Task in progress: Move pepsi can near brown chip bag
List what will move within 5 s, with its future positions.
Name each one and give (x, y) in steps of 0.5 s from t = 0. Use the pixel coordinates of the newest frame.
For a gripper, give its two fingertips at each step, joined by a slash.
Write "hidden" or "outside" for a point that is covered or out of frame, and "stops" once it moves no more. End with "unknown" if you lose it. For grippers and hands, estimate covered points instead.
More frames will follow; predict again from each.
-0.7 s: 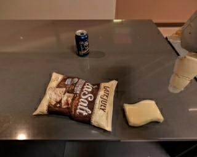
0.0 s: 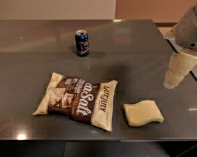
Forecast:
robot gripper: (168, 86)/(165, 36) (152, 74)/(151, 31) (135, 62)/(140, 26) (121, 53)/(130, 23) (110, 50)/(122, 22) (101, 47)/(115, 22) (94, 46)/(108, 24) (87, 47)/(102, 25) (82, 46)/(95, 27) (78, 44)/(89, 29) (78, 40)/(85, 32)

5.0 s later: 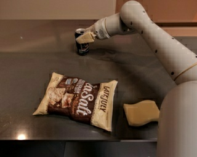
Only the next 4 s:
blue pepsi can: (82, 42) (86, 42) (91, 42) (99, 48) (103, 56) (102, 61) (102, 64) (102, 66) (101, 66)
robot gripper: (78, 40)/(85, 32) (83, 41)/(89, 32) (88, 41)/(94, 32) (97, 47)/(102, 37) (101, 55)/(105, 44) (100, 60)/(105, 49) (100, 64)/(104, 52) (100, 67)/(104, 53) (100, 67)/(103, 53)

